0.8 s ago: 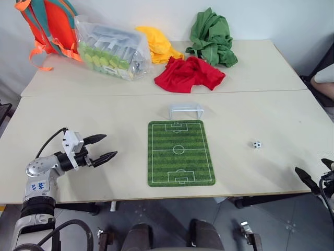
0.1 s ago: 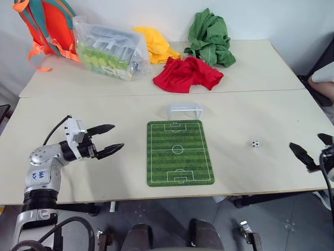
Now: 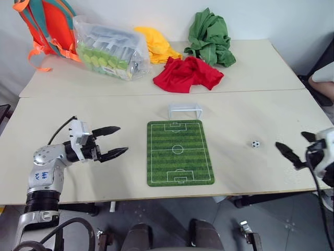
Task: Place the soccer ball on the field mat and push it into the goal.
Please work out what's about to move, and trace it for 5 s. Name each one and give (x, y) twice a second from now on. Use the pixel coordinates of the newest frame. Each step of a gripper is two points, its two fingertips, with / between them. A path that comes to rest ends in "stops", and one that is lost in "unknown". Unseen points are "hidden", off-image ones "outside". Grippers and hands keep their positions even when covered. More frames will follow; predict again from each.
small black-and-white soccer ball: (255, 144) (257, 145) (255, 141) (213, 150) (185, 161) (183, 167) (180, 173) (181, 172) (181, 172) (181, 167) (183, 145)
left gripper: (121, 128)/(128, 148) (125, 134)/(132, 155) (128, 134)/(134, 156) (129, 147)/(132, 171) (130, 156)/(131, 182) (131, 158)/(132, 183) (132, 159)/(134, 185) (135, 157)/(137, 183) (136, 156)/(138, 182) (135, 154)/(136, 180) (128, 143)/(133, 165)
right gripper: (276, 142)/(301, 132) (256, 146)/(272, 138) (246, 143)/(255, 137) (207, 153)/(210, 145) (180, 166)/(181, 156) (178, 172)/(178, 163) (176, 179)/(175, 169) (177, 175)/(176, 162) (176, 173)/(176, 166) (180, 182)/(180, 178) (206, 173)/(208, 163)

